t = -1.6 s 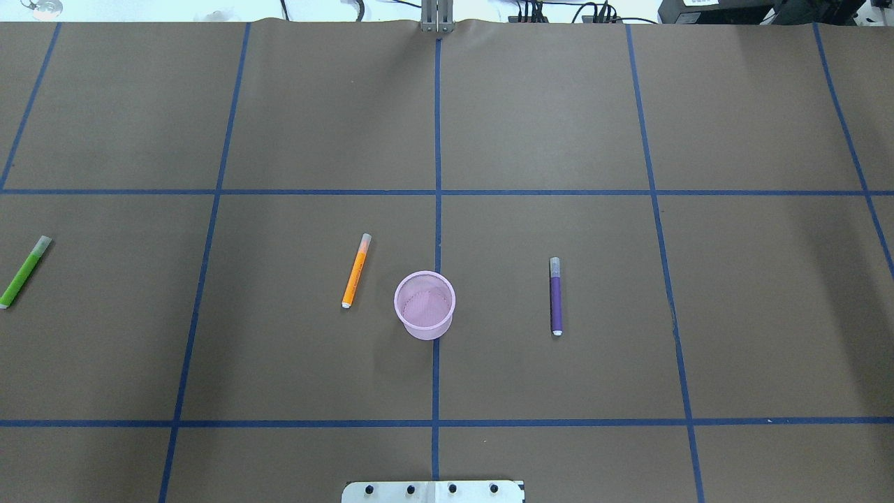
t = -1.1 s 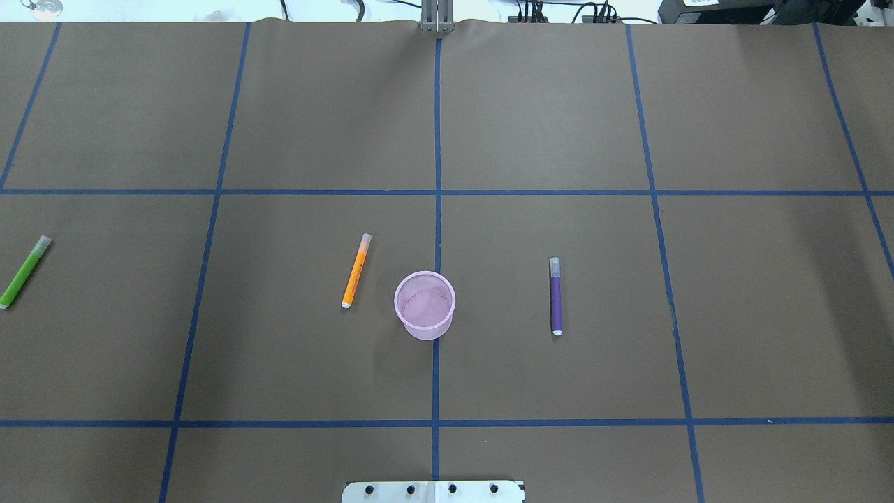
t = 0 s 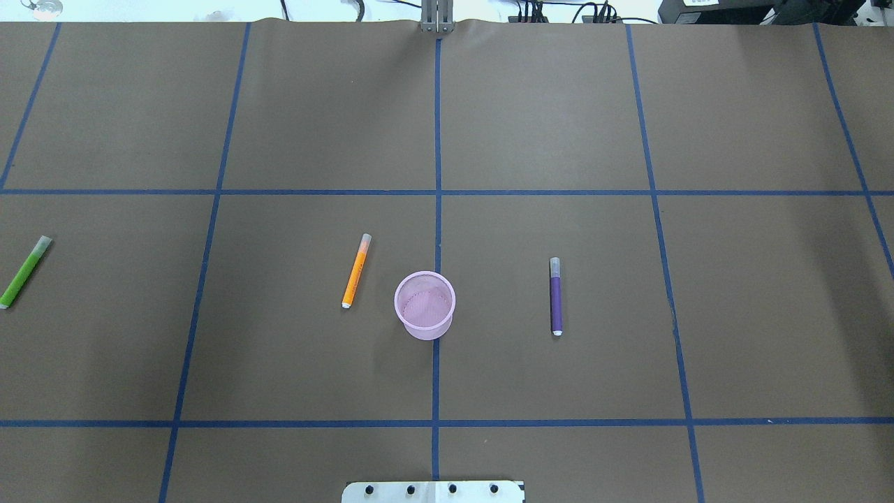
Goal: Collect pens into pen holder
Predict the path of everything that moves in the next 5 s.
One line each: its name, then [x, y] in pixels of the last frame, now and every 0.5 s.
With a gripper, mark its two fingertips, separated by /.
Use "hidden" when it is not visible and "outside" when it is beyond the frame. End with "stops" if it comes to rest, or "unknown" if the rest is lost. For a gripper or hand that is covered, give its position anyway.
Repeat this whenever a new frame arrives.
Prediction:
yellow pen: hidden hidden hidden hidden hidden hidden hidden hidden hidden [790, 163] [627, 157]
robot's right gripper: outside outside outside outside outside outside outside outside outside [781, 155]/[788, 150] [619, 150]/[626, 145]

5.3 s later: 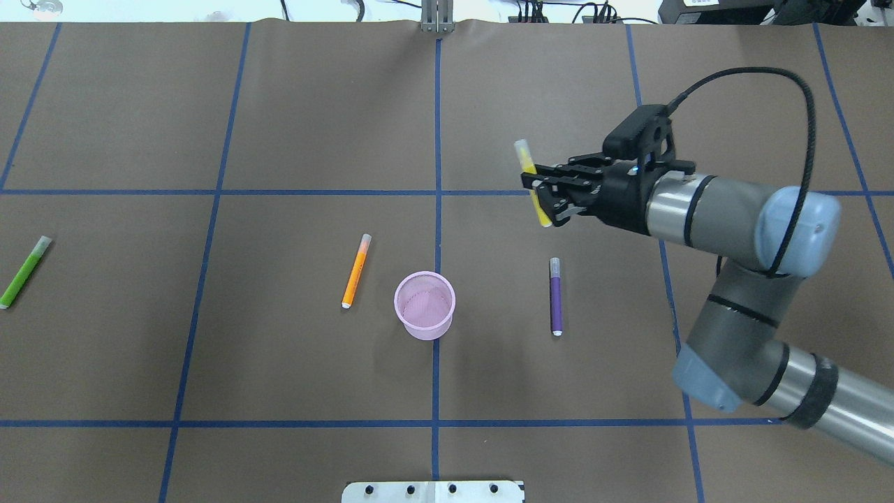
yellow pen: [532, 183] [436, 245] [411, 270] [418, 285] [422, 300] stops
robot's left gripper: outside outside outside outside outside outside outside outside/[15, 232] [2, 238]/[40, 250] [24, 251]/[45, 259] [24, 254]/[44, 261]
robot's right gripper: [526, 178]/[533, 172] [415, 247]/[423, 239] [397, 261]/[405, 253] [390, 270]/[401, 259] [373, 290]/[413, 258] [433, 216]/[483, 198] [596, 135]/[648, 125] [779, 107]/[833, 91] [849, 119]/outside [855, 123]/outside [856, 125]/outside

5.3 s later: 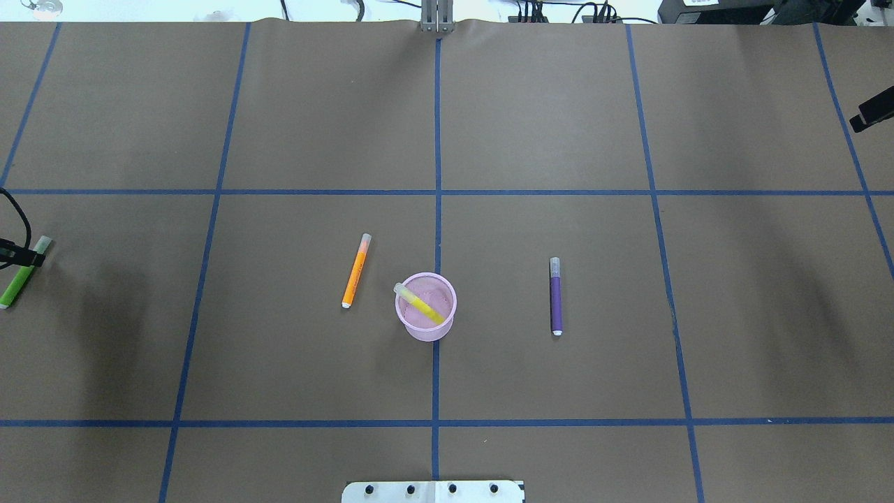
green pen: [25, 272] [25, 272] [25, 272] [25, 272] [39, 260] [52, 247] [100, 242] [224, 250] [348, 258] [432, 270] [435, 288]
robot's left gripper: [23, 255]/[42, 262] [23, 257]/[40, 263] [23, 258]/[39, 264] [25, 259]/[40, 264] [28, 260]/[38, 264] [38, 256]/[45, 259] [101, 195]/[107, 199] [233, 144]/[238, 149] [384, 212]/[389, 218] [441, 253]/[447, 260] [439, 251]/[454, 267]

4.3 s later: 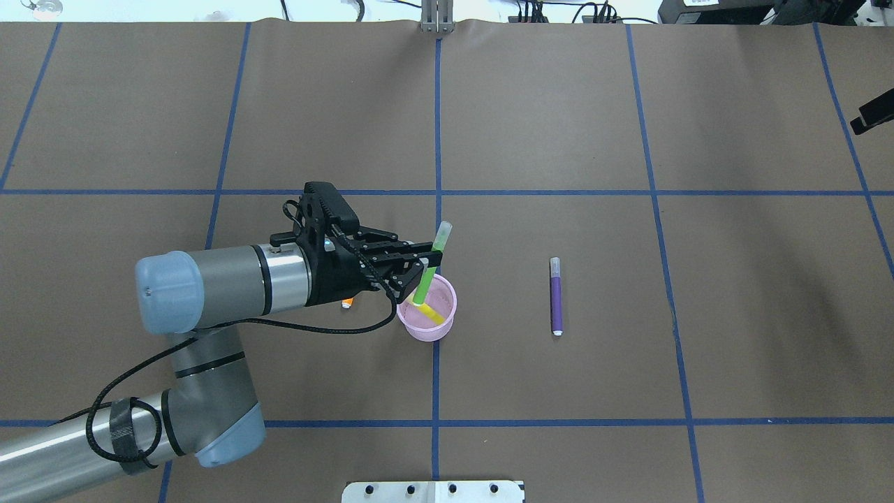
green pen: [432, 264] [434, 282] [436, 298] stops
orange pen: [356, 271] [356, 271] [356, 271] [356, 271] [356, 271] [356, 271] [356, 271] [356, 271] [356, 271] [359, 268] [373, 249]
robot's left gripper: [433, 249]/[439, 255] [443, 254]/[451, 262] [422, 240]/[453, 272] [367, 218]/[406, 247] [319, 227]/[366, 241] [328, 245]/[373, 254] [345, 260]/[373, 266] [349, 265]/[370, 269] [350, 266]/[368, 269] [355, 266]/[366, 268] [368, 249]/[377, 251]
robot's right gripper: [857, 128]/outside [857, 127]/outside [854, 125]/outside [808, 127]/[862, 117] [763, 139]/[816, 135] stops

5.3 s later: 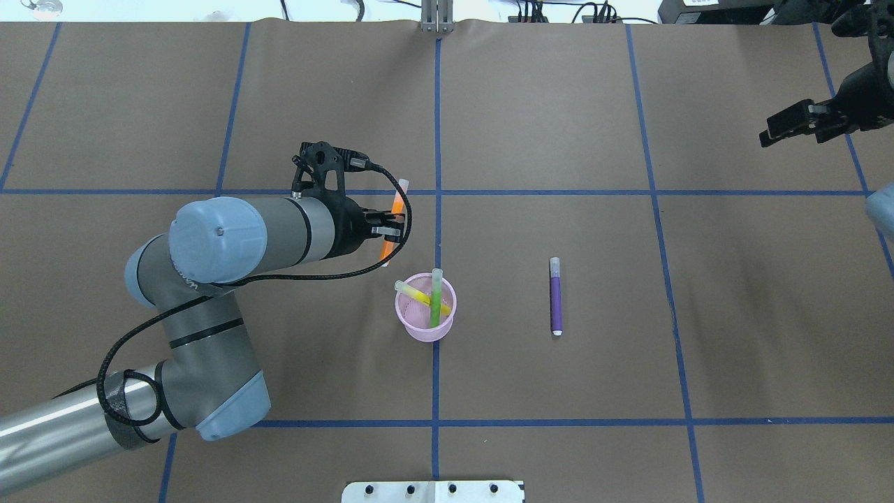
orange pen: [394, 222] [438, 236] [451, 251] [450, 261] [442, 270] [438, 293] [434, 314] stops
robot's left gripper: [391, 219]/[400, 221] [440, 226]/[448, 230] [457, 252]/[465, 258] [456, 251]/[463, 259] [449, 256]/[455, 264] [441, 244]/[464, 276] [426, 218]/[461, 261] [365, 184]/[407, 216] [264, 172]/[316, 196] [235, 159]/[290, 180] [232, 156]/[288, 176]
robot's right gripper: [763, 141]/[816, 136] [763, 139]/[816, 135] [763, 139]/[816, 134] [763, 138]/[816, 133] [763, 137]/[816, 133] [763, 137]/[815, 132] [760, 137]/[813, 132] [737, 144]/[790, 142] [685, 168]/[738, 170] [615, 211]/[668, 214] [565, 261]/[618, 264]

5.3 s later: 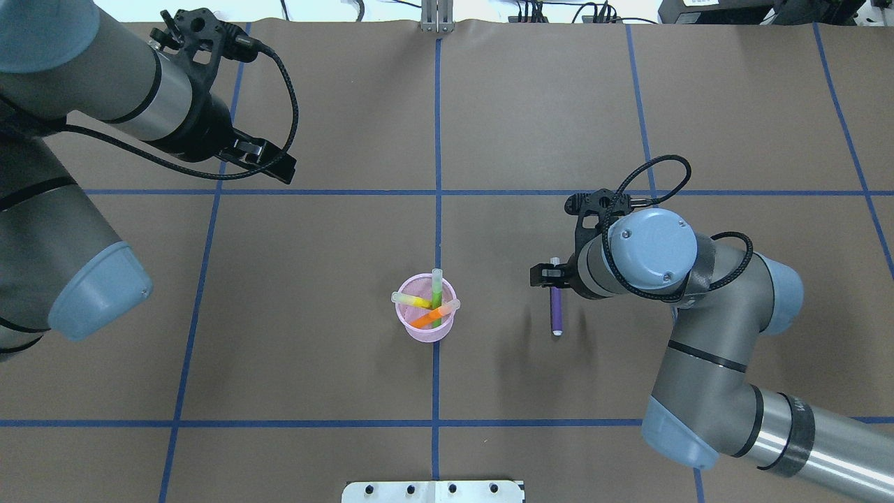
purple pen: [556, 296] [556, 296] [556, 296] [556, 296] [556, 296] [556, 296] [556, 296] [556, 296] [556, 296] [544, 271] [524, 229]
robot's right gripper: [546, 280]/[598, 281] [538, 287]/[576, 287] [544, 288]/[569, 288] [548, 288]/[568, 288] [544, 285]/[563, 285] [544, 285]/[563, 284] [545, 285]/[563, 285] [546, 286]/[563, 285] [547, 287]/[563, 286] [545, 279]/[555, 279] [524, 225]/[534, 225]

